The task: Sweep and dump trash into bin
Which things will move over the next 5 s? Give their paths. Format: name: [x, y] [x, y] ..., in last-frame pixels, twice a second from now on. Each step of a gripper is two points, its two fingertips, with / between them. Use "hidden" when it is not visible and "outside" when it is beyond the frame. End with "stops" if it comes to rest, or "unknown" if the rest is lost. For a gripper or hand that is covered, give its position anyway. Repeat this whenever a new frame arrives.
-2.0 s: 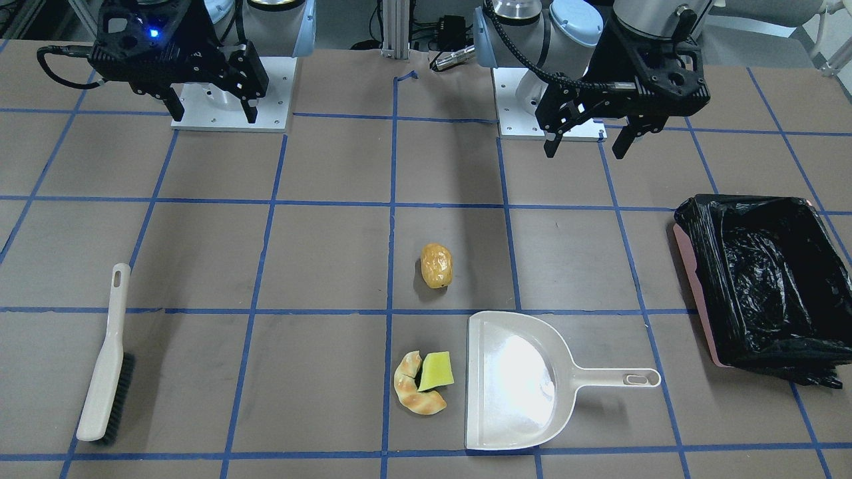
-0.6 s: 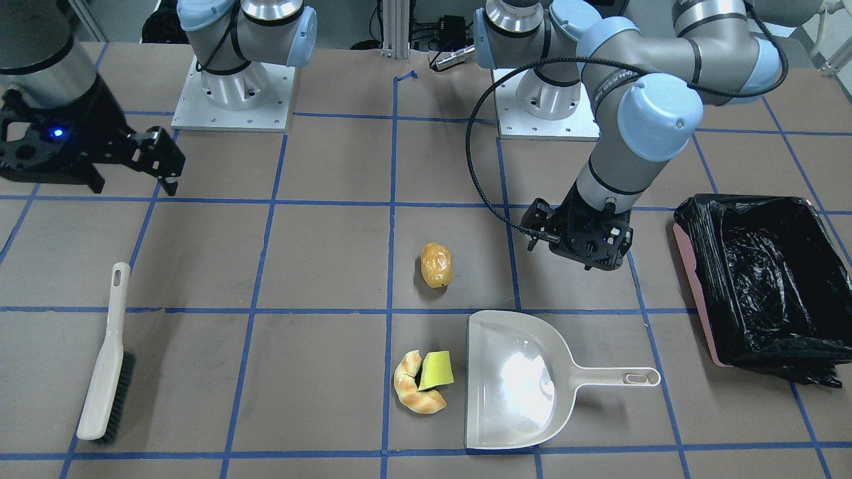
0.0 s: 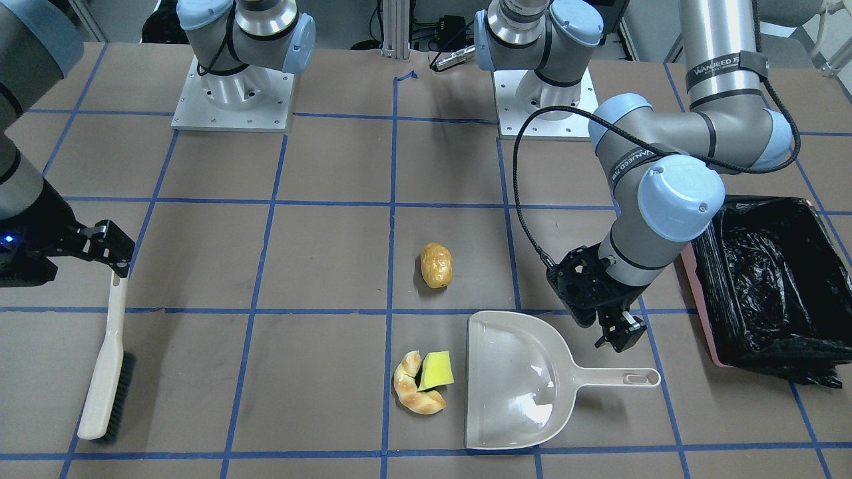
white hand brush with black bristles: [106, 358] [106, 358] [106, 358] [106, 358] [109, 358] [162, 358] [214, 358] [267, 358] [323, 355] [379, 352] [430, 351]
curved croissant: [415, 386] [415, 386] [415, 386] [415, 386] [415, 386] [415, 386] [415, 386] [415, 386] [420, 388] [426, 389] [452, 394]
yellow sponge piece: [437, 370] [437, 370] [437, 370] [437, 370] [437, 370] [437, 370] [437, 370] [437, 370] [441, 372] [445, 373] [468, 381]
robot's left gripper: [598, 344]/[566, 298] [612, 381]/[601, 329] [617, 401]/[605, 350] [613, 402]/[602, 353] [610, 390]/[605, 370] [611, 391]/[607, 373] [619, 391]/[614, 373] stops
robot's right gripper: [126, 274]/[59, 277] [144, 292]/[85, 295] [138, 296]/[82, 299] [146, 292]/[98, 295] [136, 293]/[112, 295] [133, 294]/[117, 295] [178, 298]/[163, 298] [279, 287]/[264, 287] [349, 278]/[335, 279] [392, 284]/[378, 284] [435, 290]/[422, 289]

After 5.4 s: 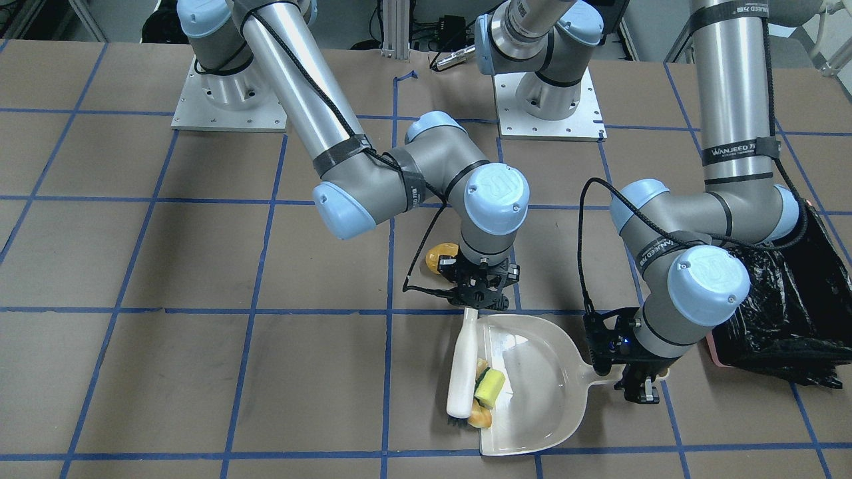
white hand brush with black bristles: [465, 351] [499, 348] [449, 337] [387, 326] [388, 292] [396, 255] [415, 253] [451, 255] [480, 256] [500, 258] [426, 281]
white plastic dustpan: [547, 383] [547, 383] [549, 347] [552, 305] [545, 278] [537, 252] [535, 252] [535, 252] [535, 253] [535, 253] [574, 251]
yellow-brown potato: [446, 261] [449, 261] [451, 261] [451, 261] [451, 261] [450, 261] [460, 260] [489, 256] [512, 248] [528, 232] [565, 226]
curved croissant: [477, 398] [522, 408] [530, 374] [532, 334] [527, 304] [521, 275] [519, 275] [522, 277] [524, 278] [527, 279] [570, 278]
yellow sponge piece: [490, 387] [543, 404] [552, 372] [555, 332] [548, 302] [540, 273] [539, 271] [541, 266] [541, 265] [535, 269] [581, 268]
robot's left gripper: [618, 388]/[614, 370] [618, 388]/[614, 370] [620, 383]/[615, 365] [621, 322]/[618, 305] [612, 260]/[609, 245] [599, 252]/[596, 238] [596, 254]/[593, 240] [596, 255]/[593, 241] stops
robot's right gripper: [478, 288]/[464, 286] [521, 282]/[507, 280] [487, 273]/[473, 271] [416, 250]/[401, 246] [399, 207]/[385, 204] [418, 194]/[405, 192] [430, 202]/[418, 200] [454, 208]/[441, 206] [514, 208]/[502, 206] [519, 209]/[506, 206] [493, 208]/[481, 205]

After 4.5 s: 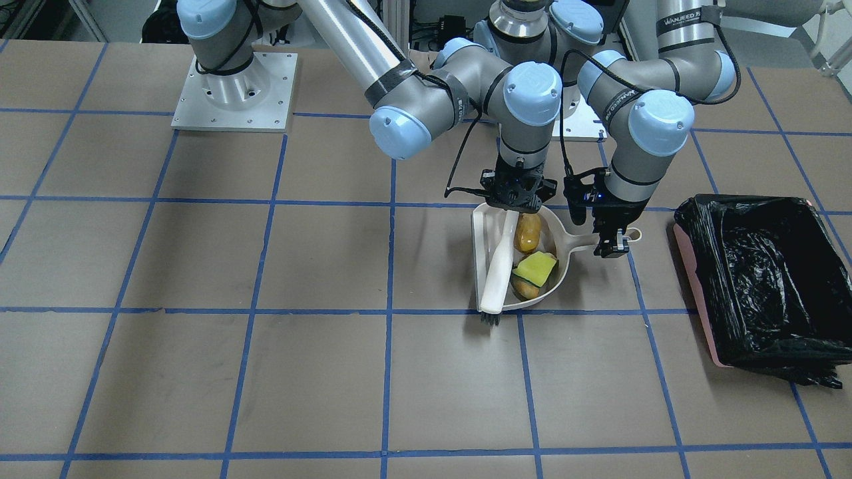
white hand brush with black bristles: [501, 258] [425, 281] [349, 304] [237, 332] [128, 357] [108, 366] [90, 373] [93, 364] [97, 355] [104, 353] [103, 351]
white plastic dustpan: [535, 253] [575, 251] [614, 250] [687, 234] [773, 214] [809, 217] [843, 220] [839, 270] [819, 329] [706, 382] [621, 393]
yellow-brown potato: [528, 232] [566, 226] [603, 221] [677, 202] [750, 191] [737, 224] [723, 254] [722, 253] [722, 253] [722, 253] hidden
curved croissant: [527, 279] [570, 278] [613, 277] [691, 261] [766, 246] [760, 267] [758, 294] [753, 299] [740, 286] [739, 286] hidden
yellow sponge piece: [535, 269] [581, 268] [628, 267] [709, 250] [783, 236] [764, 266] [747, 293] hidden hidden hidden hidden
robot's left gripper: [597, 255]/[594, 242] [602, 258]/[599, 244] [652, 261]/[646, 246] [772, 228]/[762, 212] outside outside outside outside outside [814, 375]/[800, 355] [678, 400]/[669, 381]
robot's right gripper: [519, 209]/[506, 206] [493, 208]/[481, 205] [421, 222]/[407, 219] [277, 257]/[261, 254] [146, 292]/[129, 291] [115, 313]/[98, 312] [123, 306]/[107, 305] [119, 299]/[103, 298] [124, 289]/[108, 288] [129, 287]/[113, 287] [132, 287]/[112, 287]

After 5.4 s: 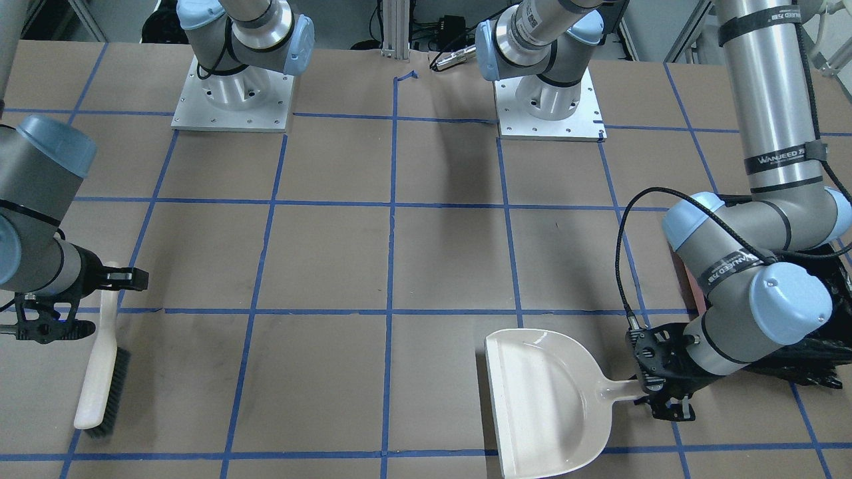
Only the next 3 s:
white plastic dustpan: [562, 400] [558, 394] [555, 388] [551, 381] stops
robot's left gripper: [639, 403]/[633, 384] [622, 394]/[618, 376] [623, 386]/[619, 367] [629, 389]/[618, 349] [599, 319]/[570, 277] [582, 215]/[535, 182] [599, 176]/[537, 166]
robot's right gripper: [139, 285]/[94, 285] [134, 286]/[82, 285] [109, 293]/[45, 288] [140, 282]/[70, 274] [212, 224]/[141, 219] [223, 198]/[151, 195] [226, 200]/[155, 198]

